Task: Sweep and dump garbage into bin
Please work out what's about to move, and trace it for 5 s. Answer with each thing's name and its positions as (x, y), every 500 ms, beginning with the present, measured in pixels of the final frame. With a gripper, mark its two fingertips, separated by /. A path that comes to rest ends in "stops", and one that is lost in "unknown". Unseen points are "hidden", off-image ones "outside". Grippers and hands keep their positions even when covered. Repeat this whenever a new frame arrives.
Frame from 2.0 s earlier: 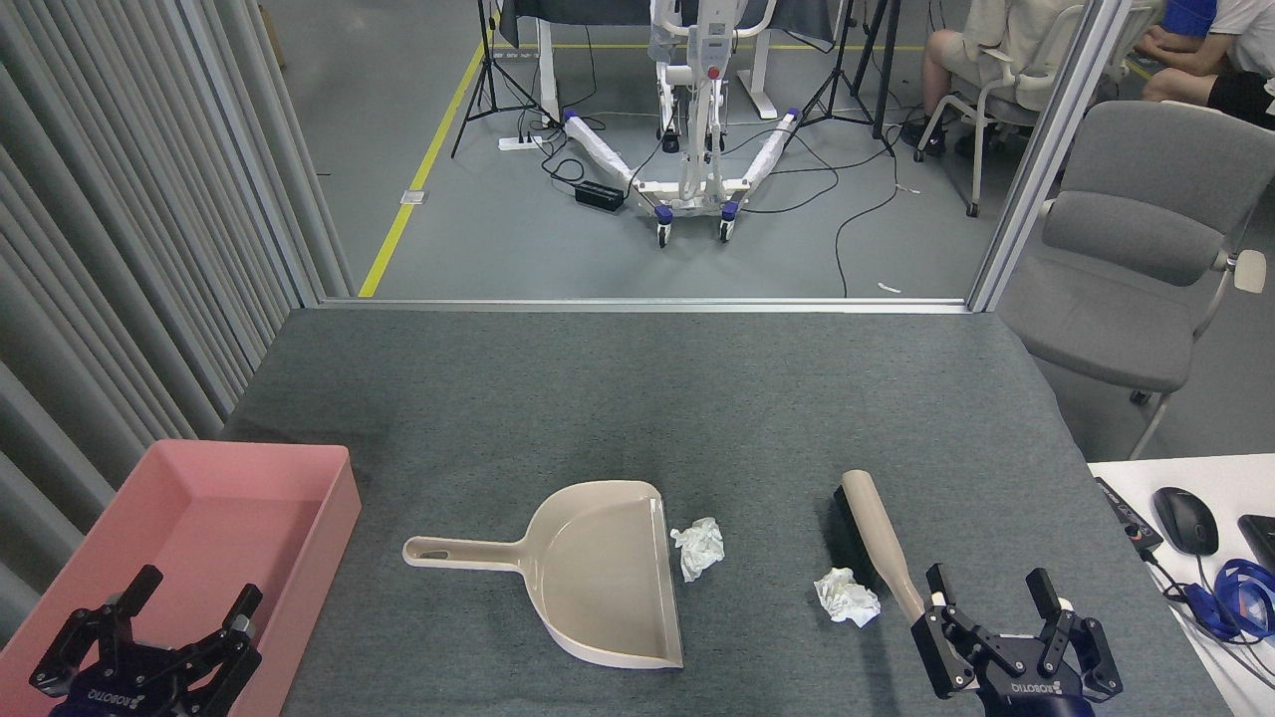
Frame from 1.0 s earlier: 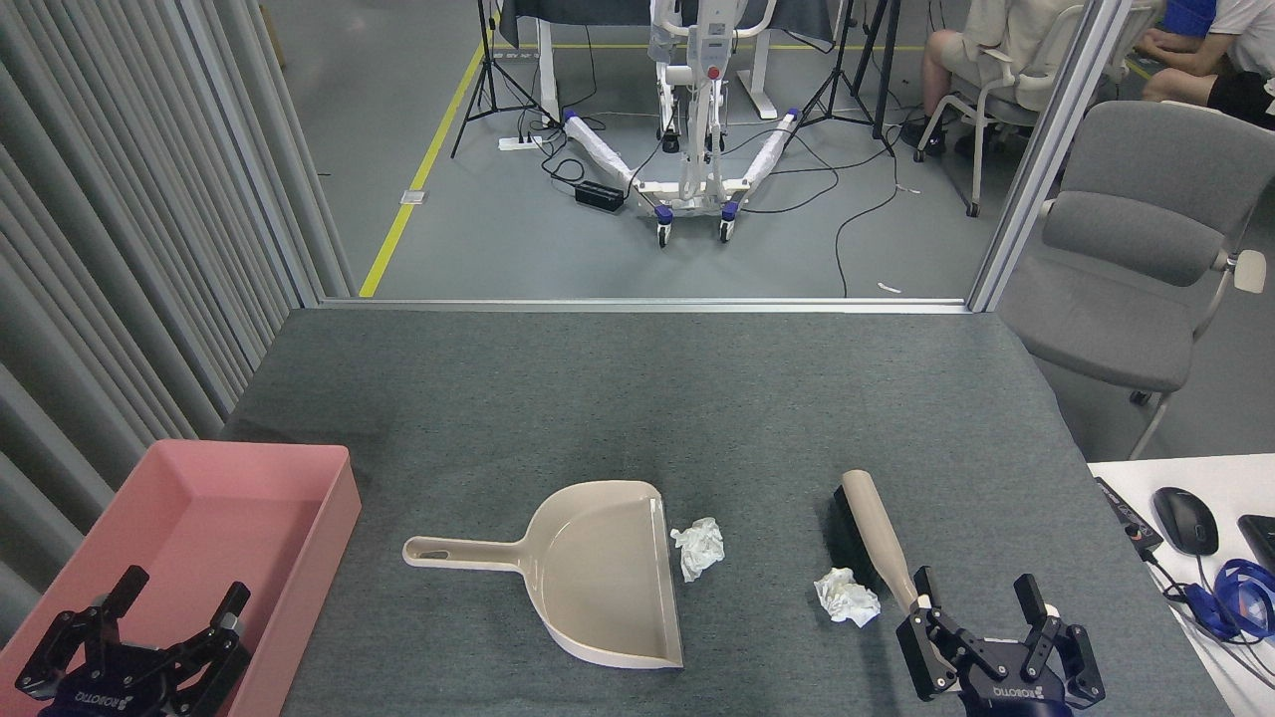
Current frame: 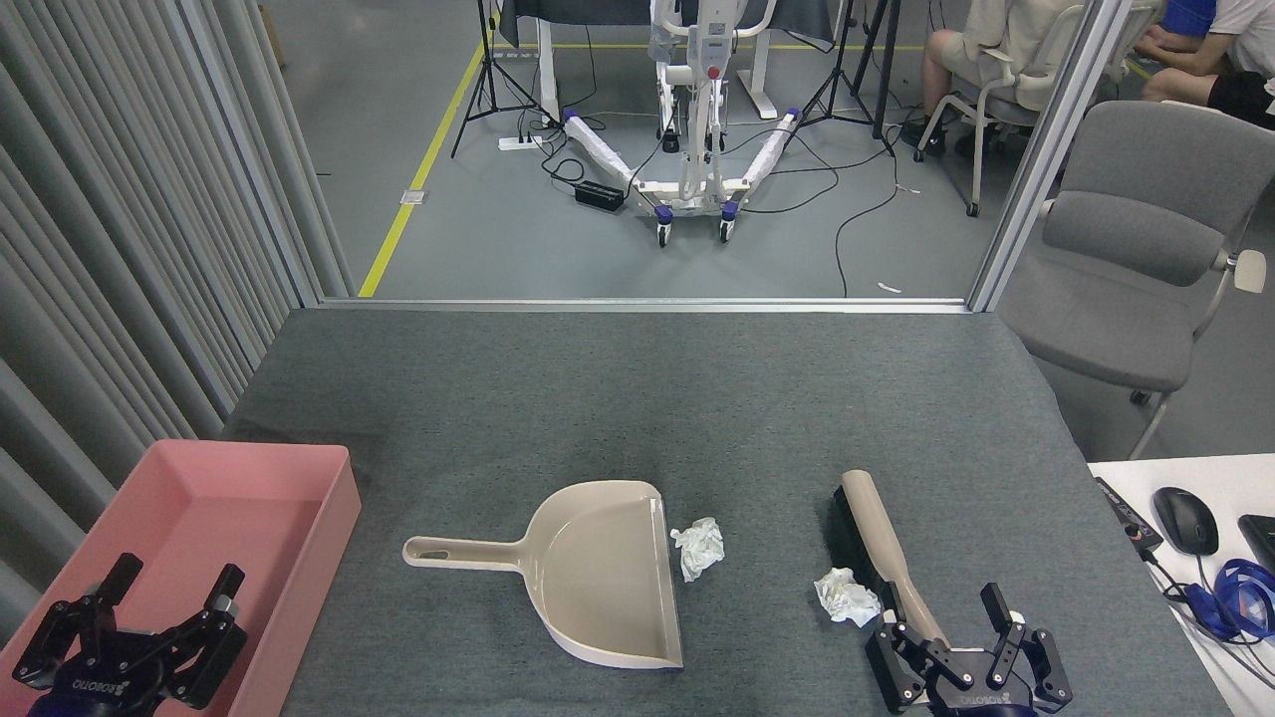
beige hand brush: (887, 562) (887, 562) (887, 562) (887, 562) (887, 562) (885, 560) (884, 560) (957, 594) (860, 622) (692, 594) (697, 558)
crumpled white paper: (697, 548) (697, 548) (697, 548) (697, 548) (697, 548) (697, 548) (697, 548) (697, 548) (684, 542) (616, 518) (595, 528)
crumpled white paper: (847, 596) (847, 596) (847, 596) (847, 596) (847, 596) (847, 596) (847, 596) (847, 596) (807, 594) (633, 581) (585, 590)
robot's left gripper: (142, 564)/(235, 572) (258, 524)/(314, 518) (411, 558)/(447, 547) (440, 597)/(473, 568) (453, 610)/(480, 573) (453, 602)/(476, 560) (458, 585)/(478, 540) (447, 570)/(464, 527) (435, 561)/(448, 527) (433, 551)/(440, 531) (438, 541)/(438, 541)
robot's right gripper: (982, 580)/(891, 581) (978, 607)/(888, 608) (978, 649)/(892, 650) (972, 656)/(887, 654) (965, 635)/(883, 633) (914, 613)/(913, 613) (911, 616)/(911, 616) (990, 659)/(990, 659) (905, 693)/(905, 693) (709, 654)/(709, 654) (724, 617)/(724, 617)

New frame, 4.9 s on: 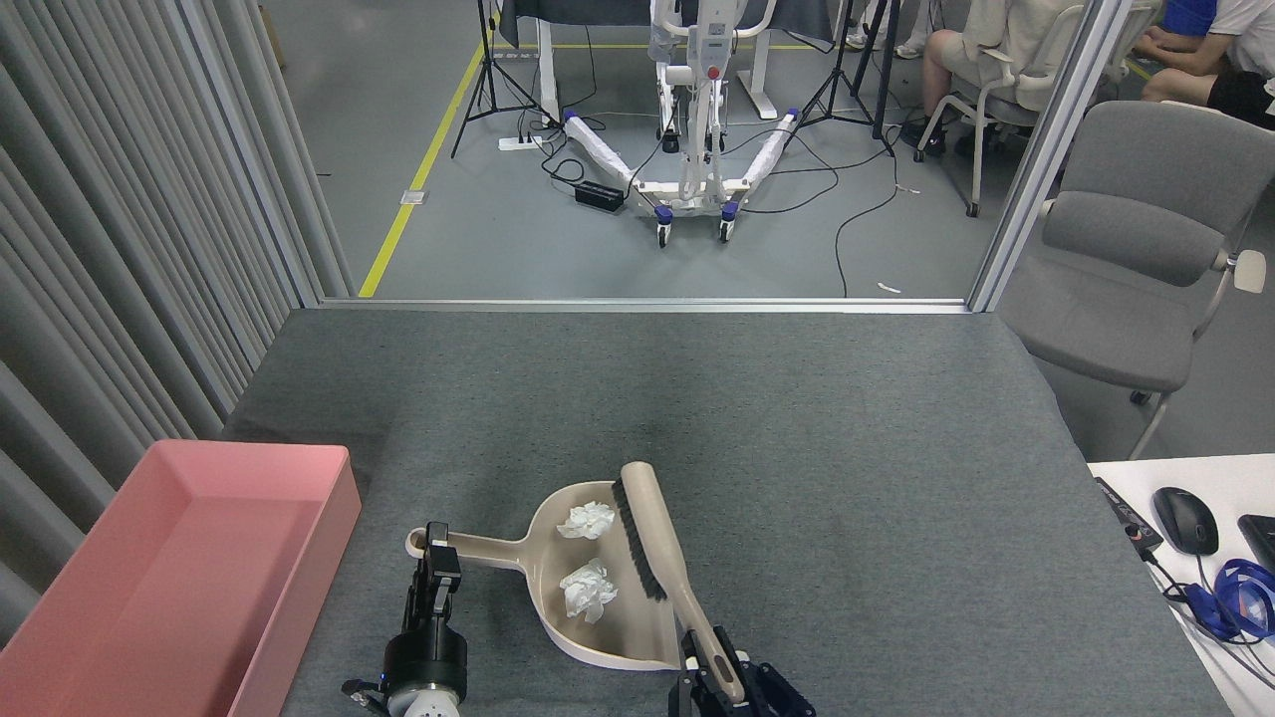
beige dustpan: (578, 572) (575, 570) (568, 558) (557, 524) (493, 490) (327, 488) (163, 503) (63, 512) (51, 490) (166, 479) (426, 510)
beige hand brush: (665, 568) (814, 529) (852, 533) (851, 539) (851, 544) (853, 550) (841, 555) stops
crumpled white paper: (586, 522) (623, 549) (608, 539) (593, 501) (519, 462) (353, 466) (214, 481) (150, 497) (248, 506) hidden (245, 518)
crumpled white paper: (588, 590) (574, 590) (567, 579) (552, 549) (480, 518) (307, 524) (141, 533) (59, 528) (191, 584) (251, 609) (251, 609)
robot's left gripper: (438, 540)/(438, 540) (437, 542)/(437, 542) (422, 538)/(422, 538) (408, 512)/(408, 512) (329, 513)/(329, 513) (132, 519)/(132, 519) outside outside outside outside (264, 486)/(264, 486)
robot's right gripper: (693, 633)/(693, 633) (859, 591)/(859, 591) (881, 584)/(881, 584) (876, 592)/(876, 592) (877, 597)/(875, 597) (920, 613)/(848, 608) (927, 599)/(854, 594) (945, 583)/(869, 579) (996, 561)/(915, 556) (1025, 556)/(941, 549) (1026, 558)/(942, 551)

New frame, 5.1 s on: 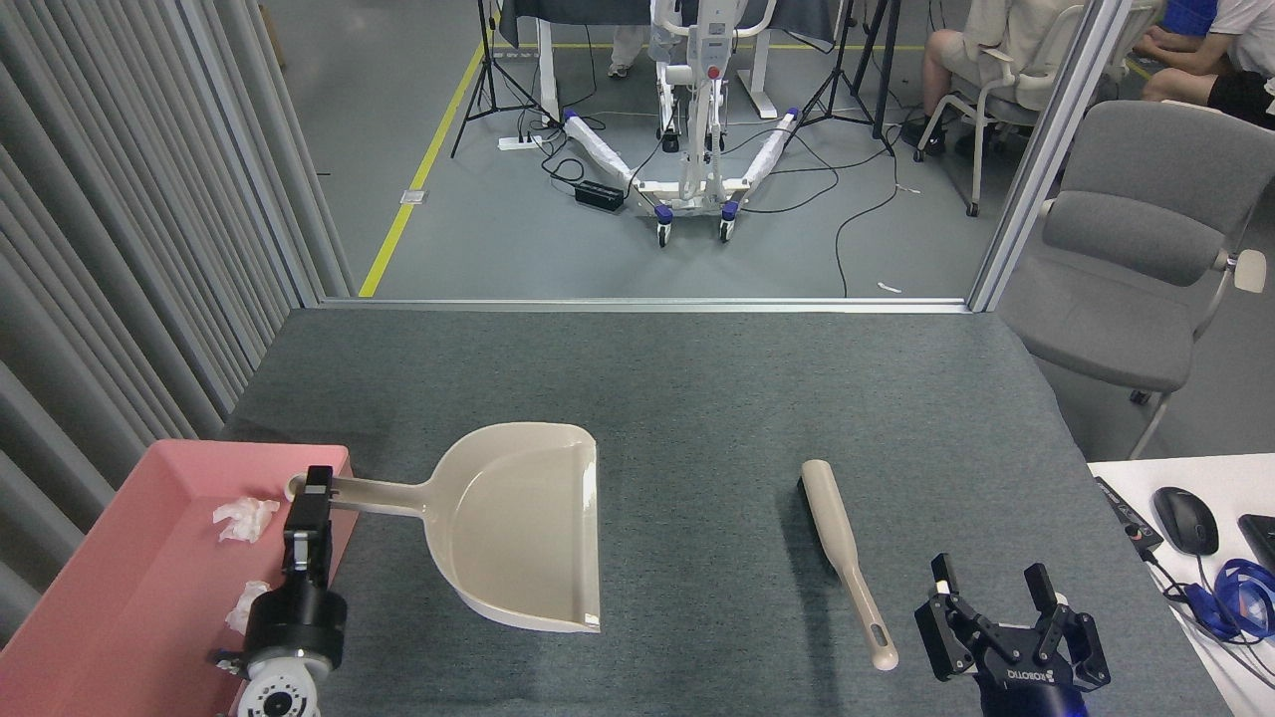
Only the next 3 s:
beige dustpan: (488, 522) (559, 542) (570, 561) (572, 573) stops
robot's left gripper: (320, 486)/(320, 486) (408, 518)/(408, 517) (423, 530)/(424, 526) (423, 575)/(432, 526) (419, 602)/(429, 553) (392, 573)/(436, 552) (358, 548)/(443, 571)

